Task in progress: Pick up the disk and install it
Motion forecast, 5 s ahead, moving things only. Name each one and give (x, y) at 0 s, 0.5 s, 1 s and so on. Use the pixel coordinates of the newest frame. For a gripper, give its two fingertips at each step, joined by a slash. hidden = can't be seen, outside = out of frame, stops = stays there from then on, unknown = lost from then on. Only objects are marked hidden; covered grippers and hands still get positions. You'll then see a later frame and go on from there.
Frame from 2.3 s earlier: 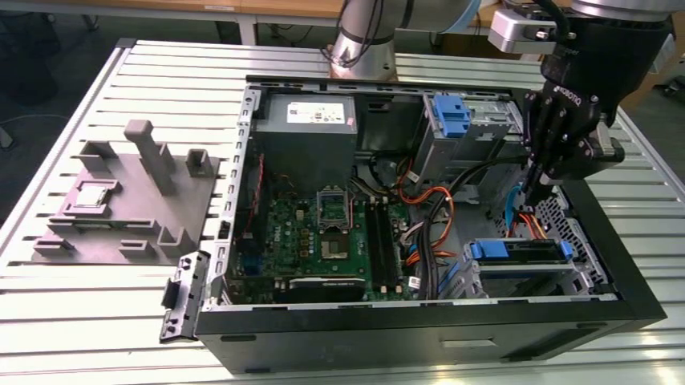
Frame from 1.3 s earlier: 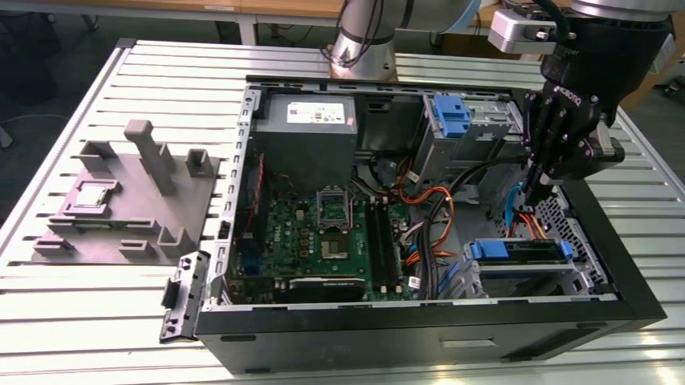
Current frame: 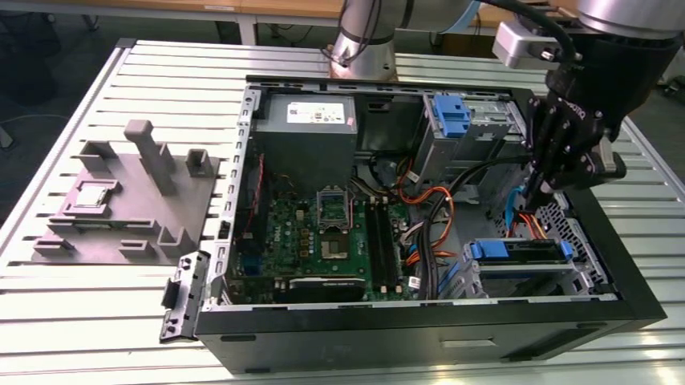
gripper: (534, 198)/(537, 202) (537, 203)/(539, 208) (538, 205)/(540, 209) (541, 206)/(543, 210) (542, 207)/(544, 211) (543, 213)/(545, 217) (539, 215)/(542, 219) (538, 217)/(540, 221) (539, 221)/(541, 225) stops

